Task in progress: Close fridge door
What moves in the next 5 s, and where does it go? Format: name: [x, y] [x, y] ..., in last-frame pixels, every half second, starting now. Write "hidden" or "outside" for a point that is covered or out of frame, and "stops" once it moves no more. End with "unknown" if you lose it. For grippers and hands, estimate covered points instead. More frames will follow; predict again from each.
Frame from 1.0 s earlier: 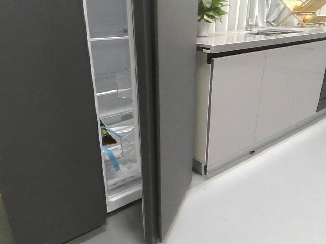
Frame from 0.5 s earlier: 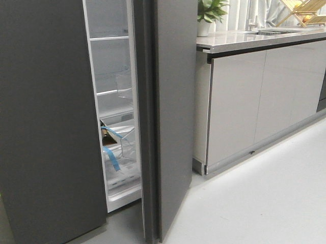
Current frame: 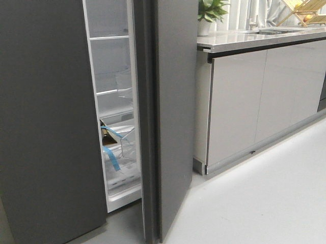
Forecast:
dark gray fridge door: [165, 109] [166, 112] [178, 116] [193, 118] [189, 119] [184, 119] [178, 119] [173, 119] stops

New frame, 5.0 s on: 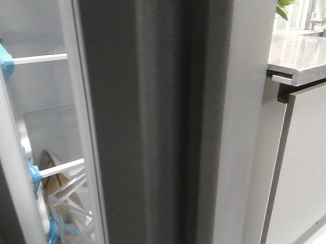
dark gray fridge door: [170, 119] [170, 119] [170, 119] [170, 119] [158, 119] [139, 119] [131, 119] [128, 119] stops

